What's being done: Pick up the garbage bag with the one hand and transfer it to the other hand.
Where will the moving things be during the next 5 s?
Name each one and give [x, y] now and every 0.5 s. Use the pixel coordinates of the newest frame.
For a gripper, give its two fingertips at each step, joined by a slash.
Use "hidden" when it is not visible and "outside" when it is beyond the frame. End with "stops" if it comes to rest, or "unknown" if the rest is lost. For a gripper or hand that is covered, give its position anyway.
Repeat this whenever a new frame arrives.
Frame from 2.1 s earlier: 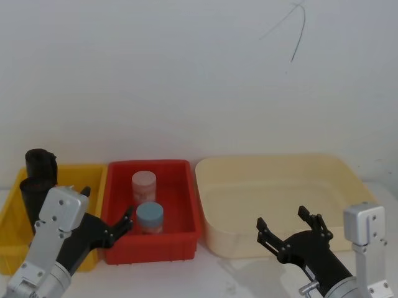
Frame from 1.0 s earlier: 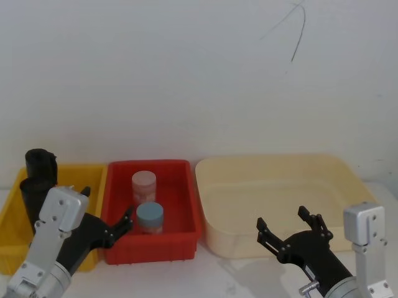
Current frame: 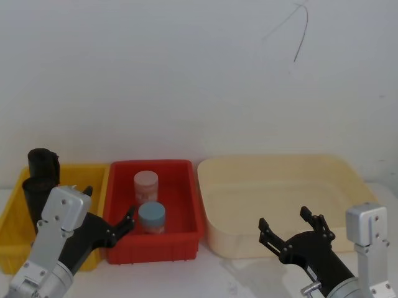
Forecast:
left gripper: [90, 188]/[132, 209] [90, 188]/[132, 209] [91, 188]/[135, 207] [89, 162]/[134, 183] [70, 151]/[117, 172] [30, 169]/[73, 189] [0, 186]/[35, 205] [0, 179]/[31, 196] [2, 172]/[45, 187] [12, 173]/[57, 184] [24, 176]/[66, 183]
right gripper: [262, 221]/[303, 210] [262, 221]/[303, 210] [263, 221]/[304, 209] [247, 198]/[290, 184] [225, 181]/[268, 165] [196, 177]/[238, 159] [173, 176]/[214, 156] [164, 180]/[204, 159] [164, 189]/[203, 167] [169, 193]/[207, 173] [172, 193]/[211, 174]

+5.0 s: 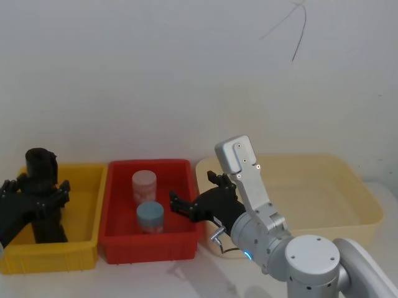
left gripper: [24, 176]/[66, 183] [26, 177]/[70, 184] [28, 178]/[73, 184] [29, 178]/[75, 184] [30, 178]/[75, 184] [31, 178]/[76, 184] [32, 178]/[77, 184] [32, 178]/[77, 184] [34, 178]/[75, 183] [37, 178]/[72, 183] [40, 178]/[69, 182]
right gripper: [172, 193]/[211, 174] [161, 201]/[199, 181] [149, 209]/[188, 189] [141, 213]/[179, 194] [135, 216]/[172, 196] [134, 217]/[170, 198] [134, 219]/[170, 201] [136, 219]/[166, 203] [137, 218]/[164, 204] stops

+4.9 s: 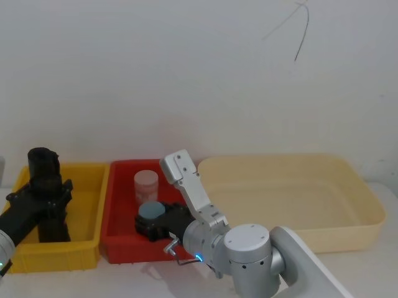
black garbage bag roll: [50, 210] [51, 209] [59, 181] [83, 132] [119, 105] [144, 102] [166, 104] [188, 105] [193, 106] stops
blue-lidded toothpick jar: [151, 221] [151, 221] [151, 199] [173, 151] [214, 118] [240, 136] [261, 166] [283, 195] [275, 203] [261, 206] [252, 207]
left gripper: [40, 178]/[69, 182] [41, 177]/[70, 181] [50, 147]/[80, 151] [77, 96]/[106, 105] [113, 69]/[141, 79] [138, 66]/[165, 77] [159, 68]/[186, 79] [181, 70]/[207, 81] [186, 71]/[212, 82] stops
right gripper: [138, 218]/[162, 205] [138, 217]/[162, 204] [139, 191]/[164, 180] [161, 140]/[188, 132] [201, 107]/[230, 101] [228, 118]/[258, 111] [250, 138]/[282, 131] [273, 157]/[306, 151] [266, 158]/[302, 149] [253, 153]/[291, 143] [234, 147]/[275, 135]

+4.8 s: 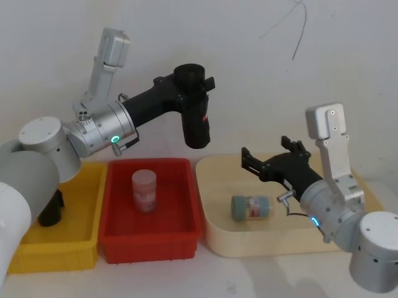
right gripper: [244, 150]/[285, 139] [220, 143]/[260, 129] [199, 138]/[239, 121] [186, 133]/[225, 117] [177, 126]/[216, 111] [172, 122]/[210, 107] [173, 118]/[205, 107] [175, 116]/[202, 108] [174, 116]/[201, 108] [174, 116]/[201, 108] [184, 115]/[212, 107]

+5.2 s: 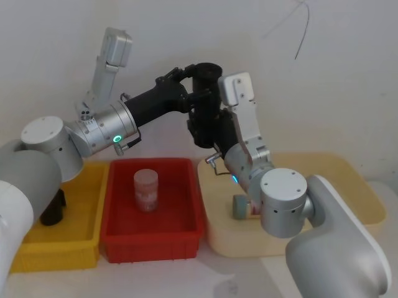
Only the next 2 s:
black garbage bag roll: [206, 106] [243, 107] [276, 122] [287, 150] [298, 178]
right gripper: [191, 114]/[219, 106] [228, 113]/[257, 109] [261, 118]/[292, 116] [274, 122]/[313, 121] [287, 126]/[334, 127]

